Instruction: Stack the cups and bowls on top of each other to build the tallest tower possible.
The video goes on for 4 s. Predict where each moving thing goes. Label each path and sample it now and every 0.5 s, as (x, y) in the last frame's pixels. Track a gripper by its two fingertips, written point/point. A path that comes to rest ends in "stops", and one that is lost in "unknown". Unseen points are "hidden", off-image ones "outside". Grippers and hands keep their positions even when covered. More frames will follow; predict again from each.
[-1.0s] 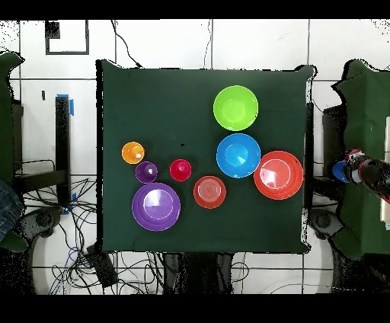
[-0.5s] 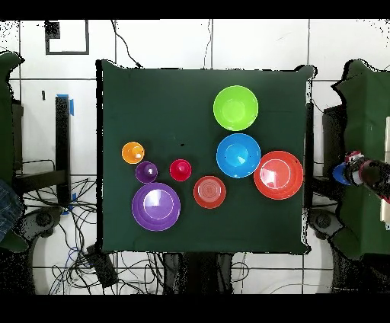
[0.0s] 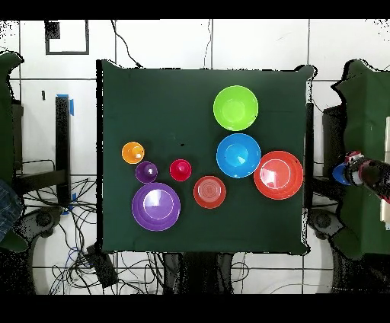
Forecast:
dark blue bowl: (346, 174) (346, 172) (329, 157) (311, 142) (304, 138) (299, 135) (296, 132) (299, 130) (305, 127)
robot gripper: (346, 168)/(344, 161) (344, 166)/(341, 160) (324, 152)/(321, 146) (306, 136)/(303, 129) (299, 131)/(296, 125) (293, 128)/(290, 121) (292, 125)/(289, 119) (296, 123)/(294, 116) (303, 119)/(301, 113)

